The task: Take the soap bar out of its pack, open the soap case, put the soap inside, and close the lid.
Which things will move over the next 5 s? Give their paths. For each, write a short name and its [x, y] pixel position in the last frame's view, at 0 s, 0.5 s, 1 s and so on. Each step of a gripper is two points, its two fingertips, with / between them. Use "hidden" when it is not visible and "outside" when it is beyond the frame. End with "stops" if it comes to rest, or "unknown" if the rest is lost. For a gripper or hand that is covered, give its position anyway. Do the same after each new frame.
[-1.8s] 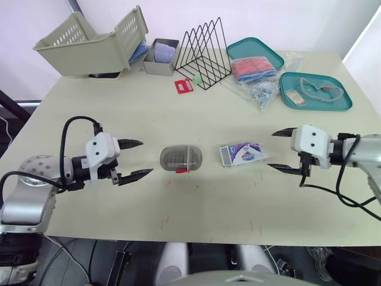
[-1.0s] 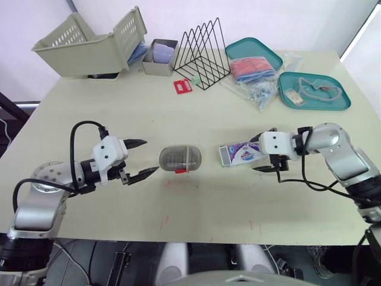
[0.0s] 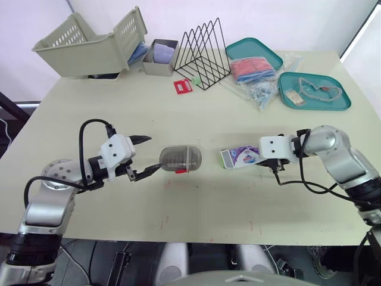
purple and white soap pack: [243, 157] [248, 157] [252, 158] [281, 149] [303, 134] [297, 138] [297, 138] [300, 136] stops
translucent grey soap case body: [174, 159] [174, 159] [174, 159] [174, 159] [174, 159] [174, 159] [174, 159] [174, 159] [175, 162] [175, 165] [176, 167]
translucent grey soap case lid: [193, 158] [193, 158] [193, 158] [193, 158] [193, 158] [193, 158] [193, 158] [193, 158] [195, 161] [197, 164] [200, 165]
ribbed grey soap tray: [180, 159] [180, 159] [180, 159] [180, 159] [180, 159] [180, 159] [180, 159] [180, 159] [180, 163] [180, 166] [182, 168]
left gripper: [152, 138]/[163, 164] [155, 137]/[165, 165] [159, 137]/[167, 166] [160, 135]/[167, 165] [167, 134]/[173, 164] [161, 136]/[167, 165] [164, 142]/[167, 169] [170, 149]/[170, 175] [172, 150]/[173, 178] [174, 151]/[176, 181] [176, 152]/[178, 183]
right gripper: [254, 150]/[255, 164] [257, 151]/[259, 163] [261, 151]/[262, 162] [291, 147]/[292, 156] [315, 132]/[313, 140] [273, 125]/[267, 153] [249, 135]/[243, 167] [233, 148]/[227, 179] [228, 153]/[221, 174] [222, 157]/[214, 168] [217, 161]/[209, 166]

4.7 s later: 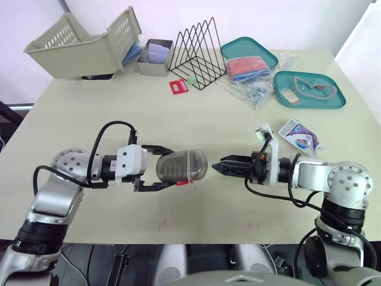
translucent grey soap case body: [175, 167] [177, 167] [179, 167] [182, 167] [180, 165] [178, 162] [176, 160] [177, 158] [178, 156] [171, 157] [158, 160]
translucent grey soap case lid: [198, 165] [201, 165] [203, 166] [206, 166] [230, 166] [253, 166] [272, 166] stops
ribbed grey soap tray: [180, 167] [183, 168] [185, 168] [188, 169] [186, 166] [184, 163] [184, 160] [188, 160] [192, 160] [196, 161] [198, 162]
left gripper: [175, 152]/[177, 182] [177, 152]/[179, 183] [180, 153]/[182, 184] [182, 153]/[184, 184] [180, 151]/[182, 181] [177, 148]/[179, 177] [176, 146]/[177, 174] [178, 145]/[177, 171] [181, 145]/[176, 168] [174, 145]/[168, 169] [162, 148]/[156, 173]
right gripper: [220, 159]/[211, 166] [216, 162]/[208, 165] [211, 165]/[204, 165] [207, 169]/[200, 164] [230, 167]/[224, 165] [253, 166]/[248, 166] [269, 163]/[265, 167] [258, 155]/[252, 170] [247, 147]/[240, 173] [243, 145]/[235, 175] [242, 146]/[236, 177]

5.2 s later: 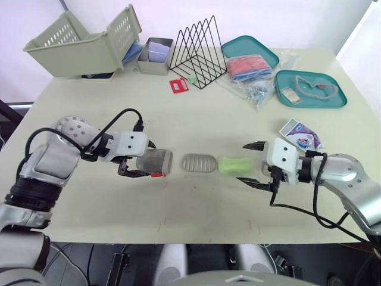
green soap bar: [235, 166] [235, 166] [235, 166] [235, 166] [223, 164] [208, 162] [199, 160] stops
left gripper: [157, 148]/[151, 174] [157, 144]/[153, 172] [165, 132]/[164, 164] [170, 143]/[174, 173] [161, 142]/[165, 172] [147, 139]/[153, 168] [140, 136]/[146, 165] [142, 139]/[144, 166] [147, 140]/[147, 166] [151, 144]/[150, 170] [151, 149]/[148, 176]
right gripper: [242, 147]/[236, 178] [240, 148]/[236, 178] [239, 151]/[239, 181] [236, 153]/[235, 180] [223, 153]/[221, 176] [208, 152]/[206, 172] [195, 147]/[192, 172] [205, 148]/[202, 177] [211, 149]/[206, 179] stops

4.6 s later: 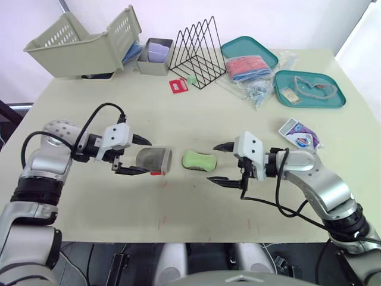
green soap bar: [199, 160] [199, 160] [199, 160] [199, 160] [200, 161] [207, 164] [228, 169] stops
translucent grey soap case body: [154, 161] [154, 161] [154, 161] [154, 161] [153, 164] [156, 165] [175, 165] [180, 167] [176, 167] stops
ribbed grey soap tray: [199, 163] [199, 163] [199, 163] [199, 163] [200, 163] [206, 165] [222, 170] [220, 170] [222, 170] stops
left gripper: [152, 145]/[150, 171] [151, 150]/[148, 178] [154, 149]/[149, 175] [153, 150]/[151, 175] [152, 152]/[150, 177] [156, 153]/[153, 178] [174, 152]/[172, 178] [179, 155]/[177, 181] [174, 155]/[173, 181] stops
right gripper: [213, 148]/[207, 178] [212, 150]/[206, 179] [213, 150]/[206, 179] [210, 146]/[203, 172] [208, 150]/[202, 173] [213, 155]/[208, 176] [235, 159]/[229, 181] [230, 157]/[226, 181] [226, 156]/[225, 182] [229, 155]/[228, 181] [234, 156]/[233, 182]

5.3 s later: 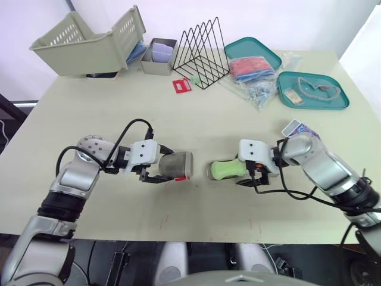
green soap bar: [229, 169] [229, 169] [229, 169] [222, 169] [221, 169] [221, 169] [221, 169] [222, 169] [224, 168] [224, 168] [219, 168]
translucent grey soap case body: [176, 165] [176, 164] [176, 164] [176, 164] [176, 164] [175, 165] [174, 165] [181, 166] [187, 166] [192, 167] [194, 167]
left gripper: [175, 153]/[174, 179] [175, 152]/[174, 178] [175, 152]/[174, 178] [175, 152]/[174, 178] [175, 152]/[174, 178] [174, 152]/[173, 178] [173, 153]/[173, 179] [180, 153]/[178, 179] [186, 153]/[184, 180] [191, 153]/[189, 180] [193, 154]/[191, 180]
right gripper: [236, 156]/[236, 184] [248, 163]/[247, 181] [248, 166]/[248, 172] [241, 166]/[241, 174] [237, 156]/[240, 181] [232, 155]/[235, 183] [226, 157]/[227, 184] [229, 157]/[230, 182] [232, 158]/[232, 181] [234, 158]/[233, 179] [229, 158]/[228, 178]

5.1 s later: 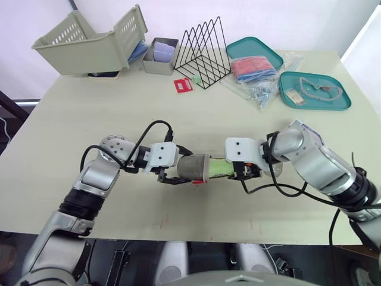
green soap bar: [218, 167] [215, 165] [211, 164] [207, 163] stops
translucent grey soap case body: [194, 167] [201, 165] [202, 164] stops
ribbed grey soap tray: [219, 169] [215, 167] [212, 166] [208, 165] stops
left gripper: [193, 154]/[192, 181] [200, 151]/[198, 178] [202, 151]/[200, 177] stops
right gripper: [229, 158]/[227, 178] [226, 157]/[226, 175] [226, 160]/[227, 172] [227, 163]/[228, 170] [234, 162]/[234, 177] [233, 164]/[230, 179] [226, 169]/[220, 176] [218, 168]/[210, 171] [210, 169]/[201, 172] stops

